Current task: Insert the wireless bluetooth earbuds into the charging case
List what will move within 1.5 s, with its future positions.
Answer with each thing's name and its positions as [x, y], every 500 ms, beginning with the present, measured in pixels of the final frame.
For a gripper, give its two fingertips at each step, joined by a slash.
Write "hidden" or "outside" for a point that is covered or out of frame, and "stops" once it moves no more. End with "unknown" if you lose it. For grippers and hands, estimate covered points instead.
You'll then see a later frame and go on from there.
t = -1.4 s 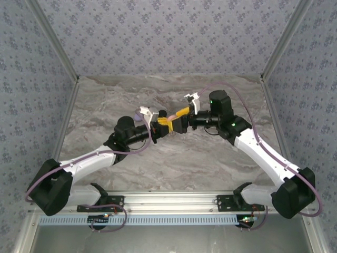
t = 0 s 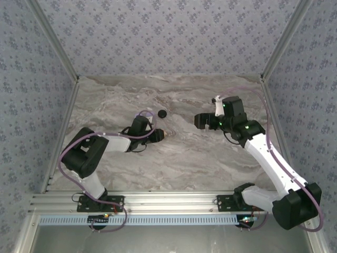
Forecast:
robot's left gripper: [158, 135]/[163, 134] [138, 118]/[152, 118] [95, 122]/[114, 119] [91, 128]/[110, 126]
robot's right gripper: [197, 119]/[215, 118] [226, 120]/[246, 124] [233, 127]/[251, 133] [224, 123]/[242, 124]

